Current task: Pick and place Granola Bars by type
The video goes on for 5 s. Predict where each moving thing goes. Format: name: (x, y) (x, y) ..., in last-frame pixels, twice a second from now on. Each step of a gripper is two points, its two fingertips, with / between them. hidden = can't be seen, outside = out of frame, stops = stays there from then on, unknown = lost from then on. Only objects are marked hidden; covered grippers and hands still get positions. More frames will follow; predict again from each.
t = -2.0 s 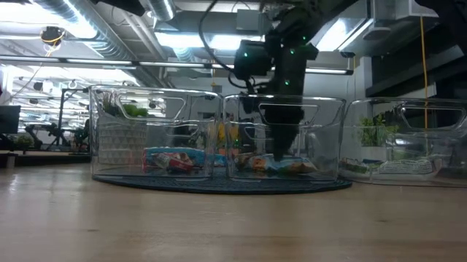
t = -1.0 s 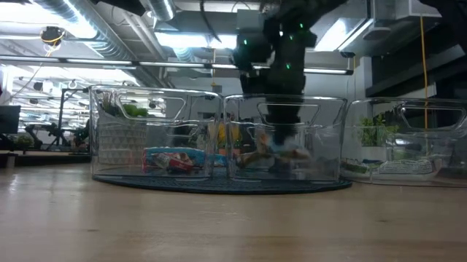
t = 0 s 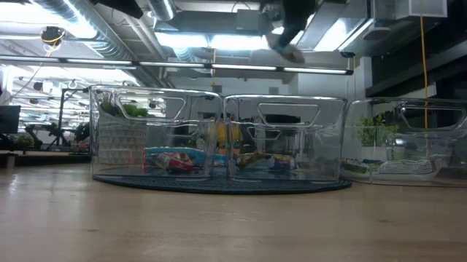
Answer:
orange and teal granola bar: (285, 49) (329, 72) (367, 98) (372, 135) (359, 164) stops
robot's left gripper: (141, 17)/(141, 17) (141, 17)/(141, 17) (141, 17)/(141, 17) (141, 17)/(142, 16) (143, 15)/(144, 15) (166, 12)/(166, 10) (192, 37)/(193, 36) (206, 72)/(207, 71) (201, 122)/(196, 124) (208, 150)/(202, 154) (206, 159)/(203, 161)
robot's right gripper: (283, 45)/(283, 45) (320, 44)/(320, 44) (369, 96)/(369, 96) (372, 125)/(372, 125) (370, 123)/(368, 128) (321, 83)/(321, 93) (301, 48)/(301, 54) (307, 44)/(310, 47) (304, 32)/(310, 38) stops

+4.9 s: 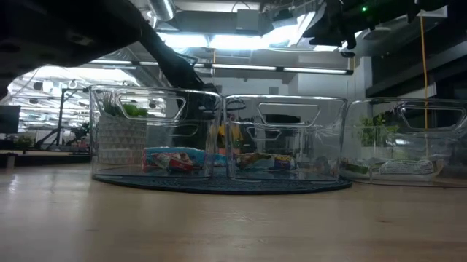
bright blue granola bar: (212, 159) (216, 155) (230, 124) (239, 89) (248, 48) (257, 7) (269, 17) (276, 57) (269, 127) (267, 160) (268, 161)
robot's left gripper: (206, 159)/(202, 161) (205, 159)/(205, 159) (231, 125)/(231, 125) (235, 91)/(235, 91) (241, 53)/(241, 53) (247, 13)/(247, 13) (258, 0)/(258, 0) (273, 60)/(273, 60) (260, 125)/(260, 125) (256, 130)/(253, 128) (248, 75)/(243, 75)

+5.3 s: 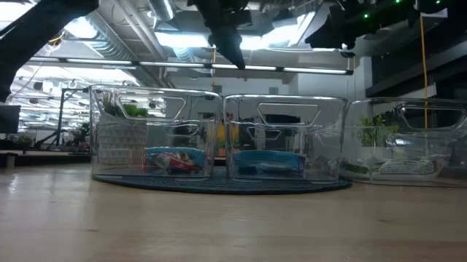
dark teal and silver granola bar: hidden hidden hidden hidden hidden hidden hidden hidden (282, 58) (280, 36) (277, 15)
robot's left gripper: (245, 67)/(242, 67) (260, 23)/(259, 22) outside outside outside outside outside outside (212, 9)/(214, 7) (235, 13)/(233, 7) outside
robot's right gripper: (308, 39)/(313, 44) (291, 75)/(294, 80) (269, 119)/(274, 124) (260, 146)/(265, 150) (265, 167)/(268, 167) (266, 167)/(266, 167) (261, 144)/(262, 144) (270, 119)/(271, 119) (276, 70)/(276, 70) (284, 39)/(284, 40) (276, 7)/(276, 8)

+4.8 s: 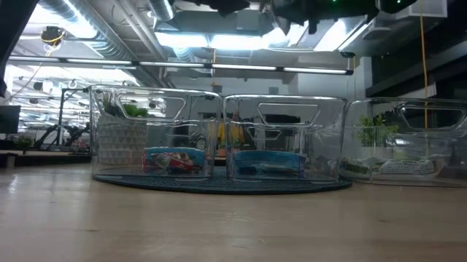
dark teal and silver granola bar: (279, 19) (273, 10) (272, 7) (272, 7) (271, 7) (247, 7) (204, 7) (189, 52) (175, 97) (161, 141) (160, 145)
robot's left gripper: (250, 3)/outside outside outside outside outside outside outside (207, 10)/(206, 8) (206, 56)/(205, 55) (178, 133)/(178, 132) (173, 139)/(167, 135)
robot's right gripper: (277, 12)/(277, 12) outside/(275, 1) outside outside outside outside/(294, 7) (292, 14)/(296, 20) (295, 20)/(300, 24) (295, 27)/(298, 32) stops

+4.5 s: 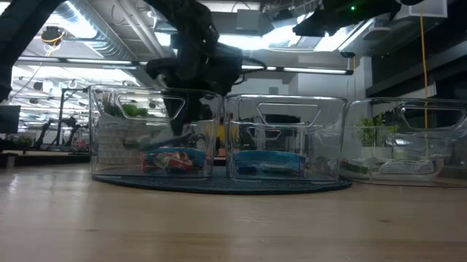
dark teal and silver granola bar: (161, 141) (160, 145) (159, 149) (158, 153) stops
red and green granola bar: hidden hidden hidden hidden hidden hidden hidden hidden hidden (189, 119) (218, 58)
robot's left gripper: (178, 133)/(178, 132) (173, 139)/(167, 135) (195, 101)/(186, 96) (173, 102)/(168, 99) (156, 129)/(150, 127) (158, 144)/(149, 142) (149, 158)/(138, 156) (149, 160)/(147, 160) (162, 145)/(161, 145) (189, 111)/(188, 111) (226, 51)/(226, 50)
robot's right gripper: (295, 27)/(298, 32) (295, 28)/(298, 32) (295, 28)/(298, 32) (295, 32)/(298, 36) (289, 46)/(292, 50) stops

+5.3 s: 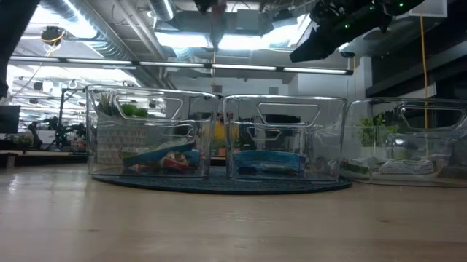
red and green granola bar: (217, 25) hidden hidden (158, 51) (148, 123) (155, 157) (156, 163) stops
robot's left gripper: (222, 9)/(221, 9) outside outside (171, 13)/(170, 12) (161, 91)/(160, 89) (164, 80)/(157, 65) outside (115, 5)/outside (125, 71)/(117, 63) (127, 72)/(120, 65) (127, 73)/(120, 66)
robot's right gripper: (292, 54)/(293, 59) (292, 54)/(293, 59) (292, 54)/(293, 59) (292, 52)/(292, 57) (292, 52)/(292, 57) (292, 51)/(292, 56) (292, 51)/(292, 57) (290, 48)/(293, 58) (289, 46)/(291, 57) outside outside

